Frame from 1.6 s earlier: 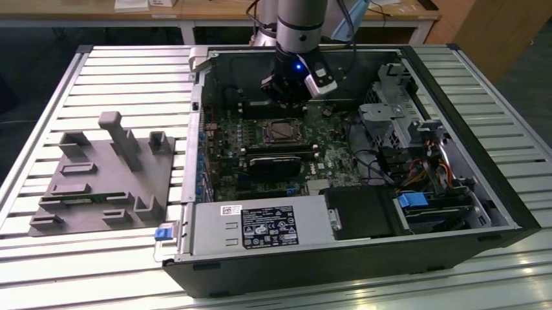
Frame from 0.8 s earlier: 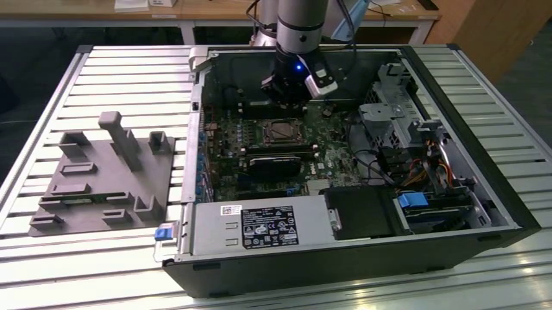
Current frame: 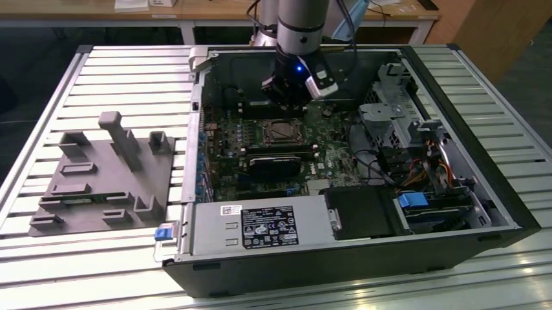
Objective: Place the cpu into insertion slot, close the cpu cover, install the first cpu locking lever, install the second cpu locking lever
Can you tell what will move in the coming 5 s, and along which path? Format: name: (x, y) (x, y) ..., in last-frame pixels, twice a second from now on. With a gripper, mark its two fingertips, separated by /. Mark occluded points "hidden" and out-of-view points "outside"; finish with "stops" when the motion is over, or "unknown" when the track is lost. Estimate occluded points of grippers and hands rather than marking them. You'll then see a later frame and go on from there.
gripper: (288, 120)/(288, 120) (289, 121)/(288, 121) (289, 123)/(289, 123) (289, 121)/(289, 121) (290, 116)/(290, 116) (290, 116)/(290, 116) (291, 119)/(291, 119) (292, 126)/(292, 126) (293, 130)/(293, 130) (294, 133)/(293, 133) (294, 135)/(294, 135)

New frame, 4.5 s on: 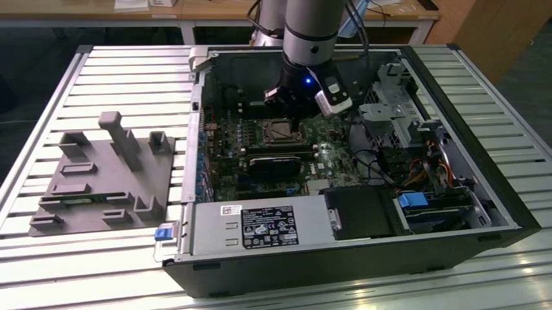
gripper: (294, 133)/(293, 133) (294, 135)/(294, 135) (294, 136)/(294, 136) (292, 138)/(292, 138) (283, 140)/(283, 140) (279, 141)/(279, 141) (278, 143)/(277, 143) (276, 145)/(275, 145) (273, 146)/(273, 146) stops

